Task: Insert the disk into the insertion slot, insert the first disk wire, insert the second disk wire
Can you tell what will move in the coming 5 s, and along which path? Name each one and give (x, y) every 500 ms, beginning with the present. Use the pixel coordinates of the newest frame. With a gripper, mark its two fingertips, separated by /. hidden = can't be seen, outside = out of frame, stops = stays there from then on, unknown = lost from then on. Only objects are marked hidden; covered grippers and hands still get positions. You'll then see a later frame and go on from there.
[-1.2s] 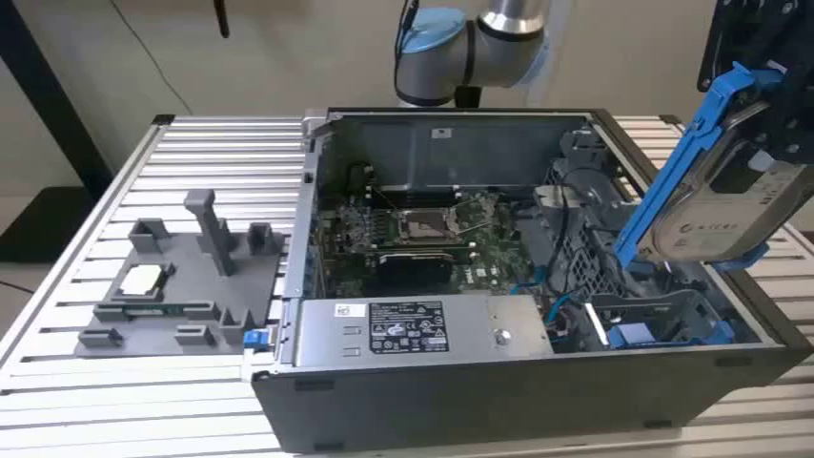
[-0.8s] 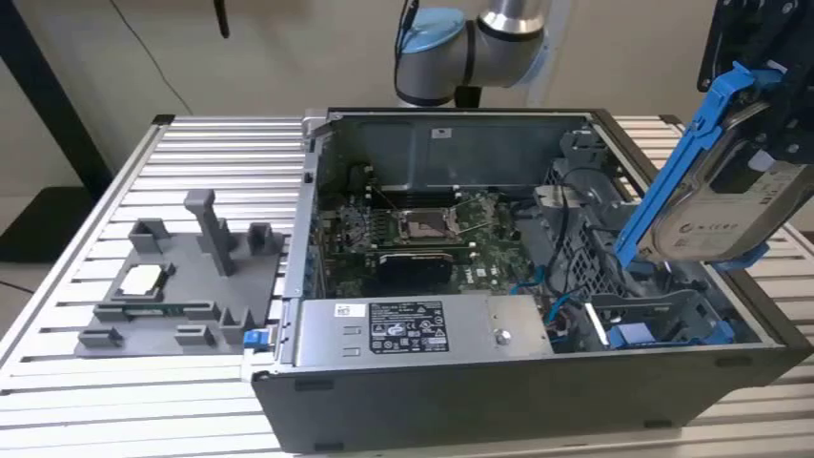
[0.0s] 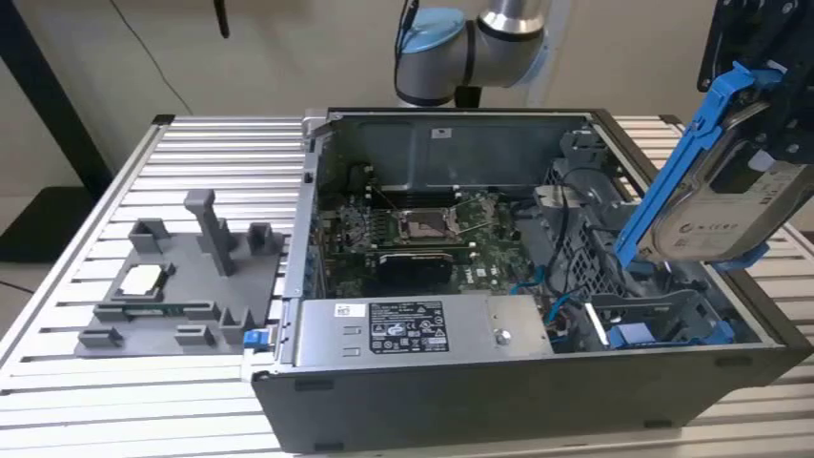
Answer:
hard disk in blue caddy: (736, 177) (730, 185) (724, 194) (718, 203) (712, 211) (706, 219) (701, 227) (696, 235) (691, 243) (686, 249) (682, 256)
gripper: (703, 168)/(724, 189) (700, 172)/(721, 193) (695, 182)/(715, 202) (691, 194)/(710, 215) (690, 201)/(709, 222) (685, 210)/(703, 231) (680, 218)/(697, 239) (677, 225)/(694, 245) (674, 232)/(691, 252) (670, 238)/(686, 259) (667, 243)/(682, 263)

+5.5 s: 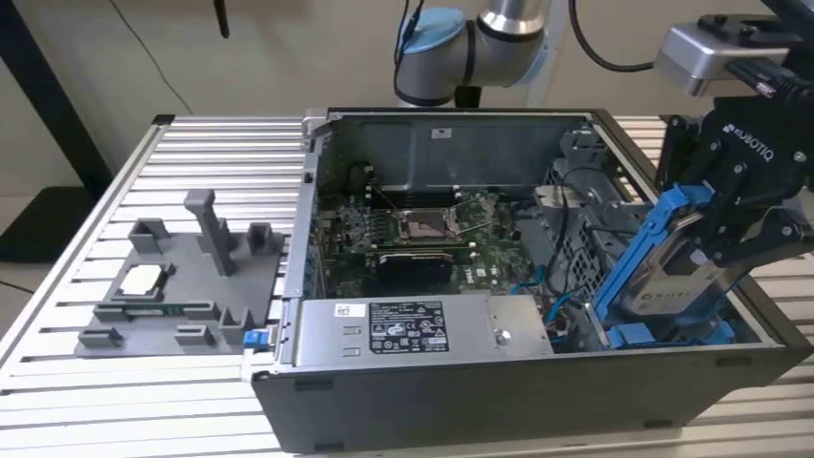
hard disk in blue caddy: (678, 262) (673, 268) (662, 288) (646, 315) (634, 335) (630, 343) stops
gripper: (662, 249)/(677, 270) (658, 256)/(672, 277) (654, 262)/(668, 283) (651, 258)/(671, 286) (655, 252)/(674, 280) (649, 242)/(667, 270) (647, 232)/(664, 260) (647, 229)/(663, 257) (644, 226)/(660, 253) stops

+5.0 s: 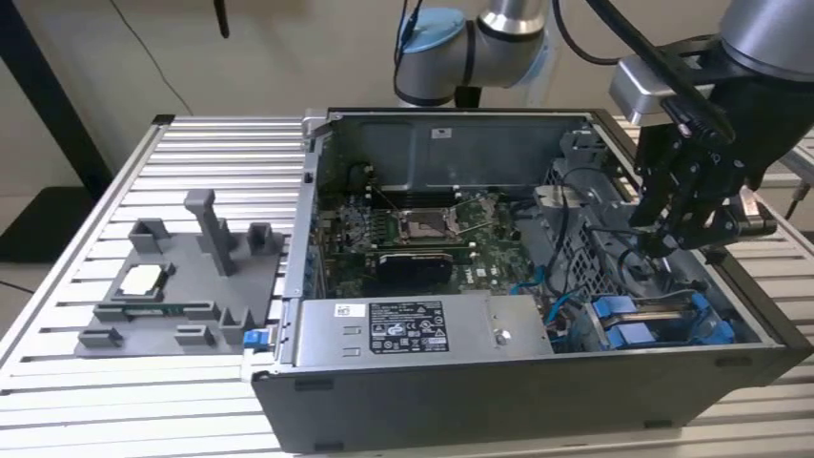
gripper: (641, 224)/(656, 251) (644, 231)/(652, 245) (646, 234)/(650, 243) (648, 238)/(653, 247) (650, 242)/(655, 250) (654, 244)/(659, 252) (654, 244)/(659, 252) (655, 245)/(660, 253) (656, 249)/(662, 257) (660, 257)/(665, 265) (660, 259)/(666, 268)

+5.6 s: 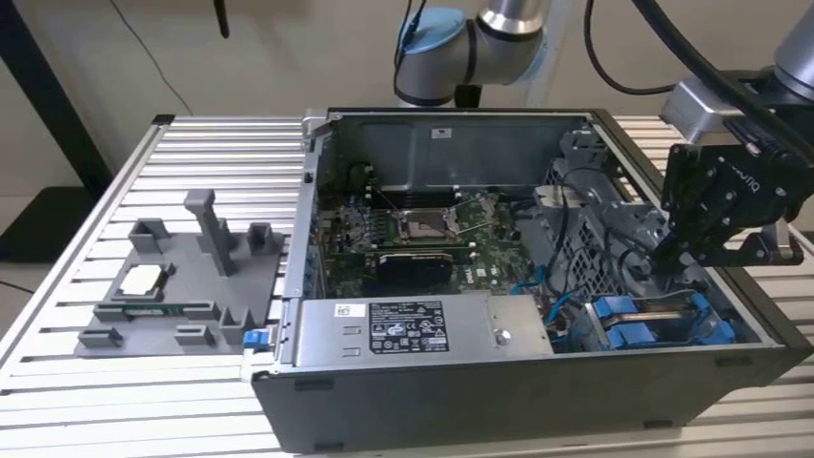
gripper: (665, 261)/(670, 270) (673, 266)/(678, 274) (675, 271)/(680, 279) (674, 275)/(679, 284) (675, 279)/(681, 288) (676, 283)/(682, 291) (676, 286)/(681, 294) stops

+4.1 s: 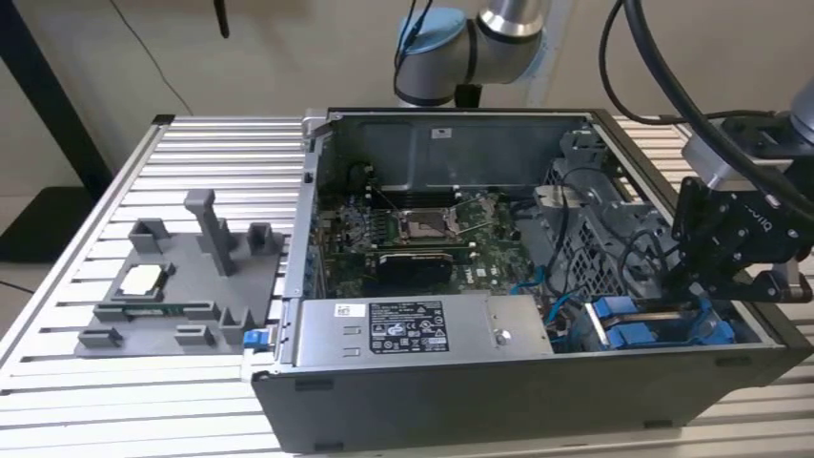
gripper: (673, 288)/(678, 297) (673, 289)/(679, 297) (673, 292)/(678, 301) (671, 290)/(680, 307) (679, 278)/(689, 295) (683, 269)/(693, 286) (688, 262)/(698, 279) (693, 255)/(703, 272) (693, 254)/(704, 271) (694, 250)/(705, 266) (698, 246)/(709, 263)

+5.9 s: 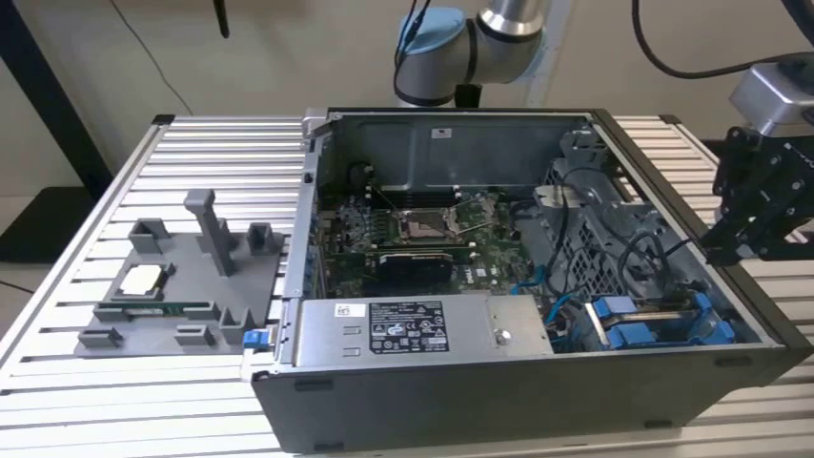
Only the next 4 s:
black disk power cable: (666, 253) (666, 253) (666, 253) (666, 253) (665, 251) (663, 249) (659, 247) (656, 245) (653, 243)
gripper: (712, 244)/(722, 261) (714, 244)/(725, 260) (713, 243)/(723, 260) (712, 244)/(722, 260) (714, 248)/(719, 256) (714, 248)/(719, 256) (715, 248)/(718, 254) (711, 247)/(715, 252) (701, 246)/(704, 252)

